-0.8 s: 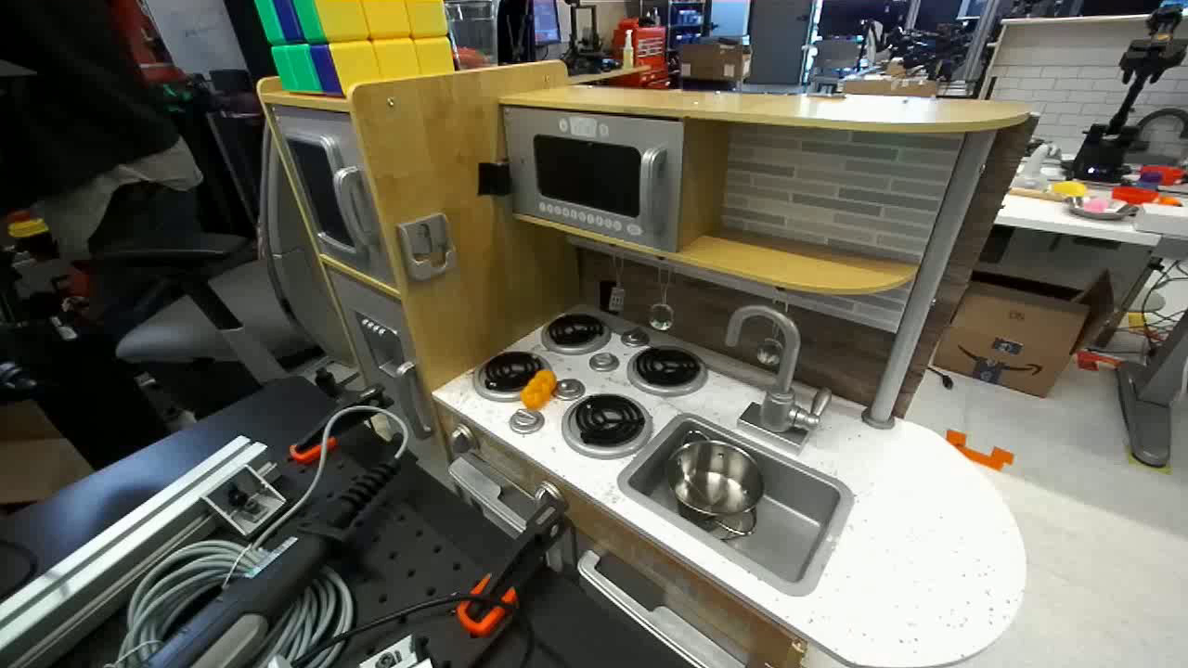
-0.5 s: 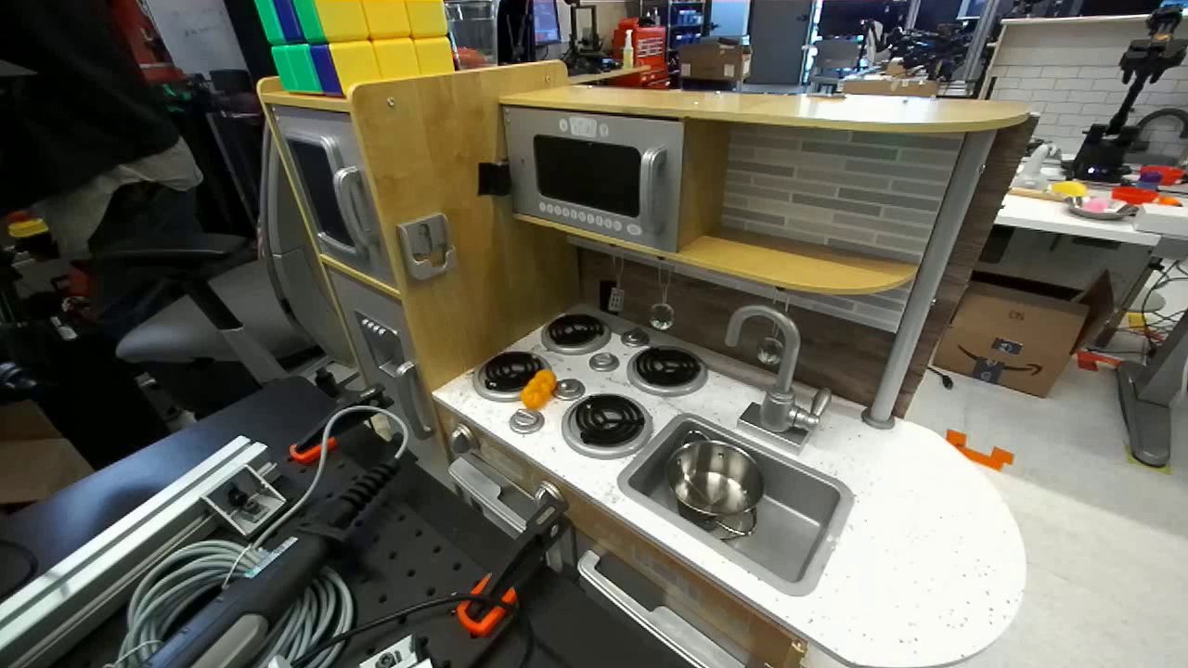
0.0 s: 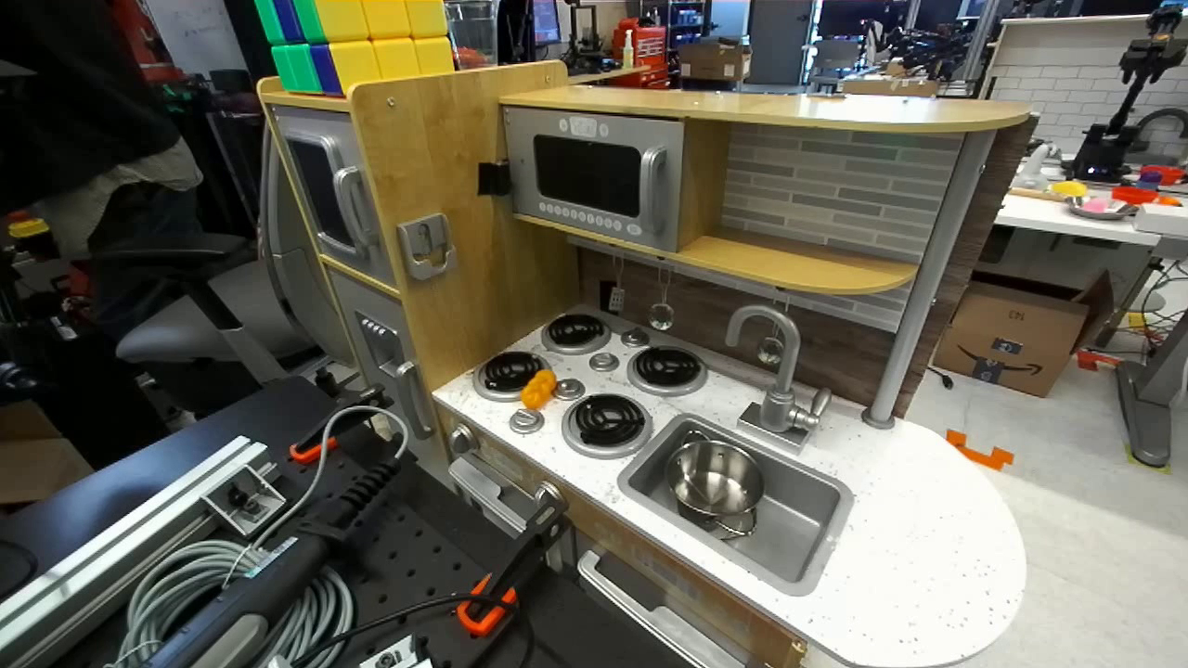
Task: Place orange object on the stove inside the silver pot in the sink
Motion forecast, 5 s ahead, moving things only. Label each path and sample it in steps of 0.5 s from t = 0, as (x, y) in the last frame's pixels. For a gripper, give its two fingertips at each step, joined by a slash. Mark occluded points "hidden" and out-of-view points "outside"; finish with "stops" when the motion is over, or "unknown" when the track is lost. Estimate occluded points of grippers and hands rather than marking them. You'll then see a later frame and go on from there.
gripper: outside outside outside (594, 143)/(530, 135) (591, 158)/(528, 143) (592, 189)/(518, 184) (579, 283)/(527, 258) (595, 345)/(550, 321) (589, 344)/(539, 326) (550, 358)/(492, 338) (554, 363)/(497, 344)

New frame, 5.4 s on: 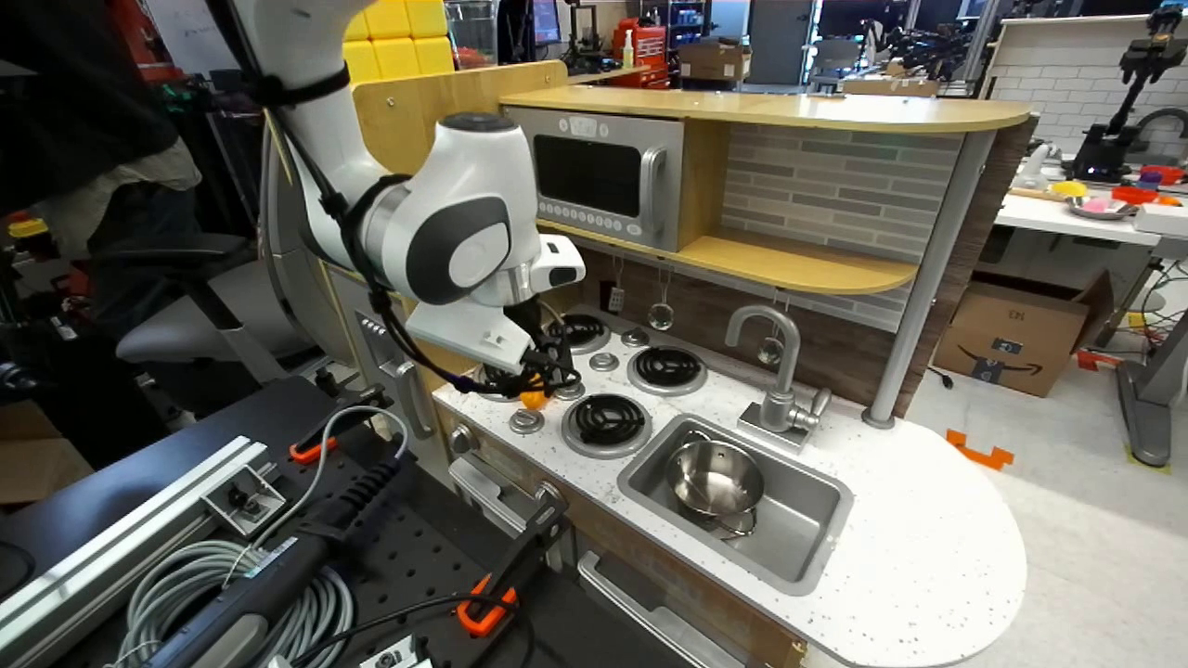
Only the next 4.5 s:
orange toy food: (538, 390) (538, 390) (538, 390) (537, 390) (532, 389) (557, 400) (621, 427) (685, 453) (701, 454) (711, 475)
gripper: (549, 389)/(495, 370) (540, 402)/(490, 382) (543, 386)/(495, 366) (560, 384)/(518, 364) (539, 386)/(521, 374) (552, 374)/(536, 360) (655, 385)/(640, 364) (723, 463)/(714, 437) (725, 471)/(727, 447) (728, 477)/(734, 449)

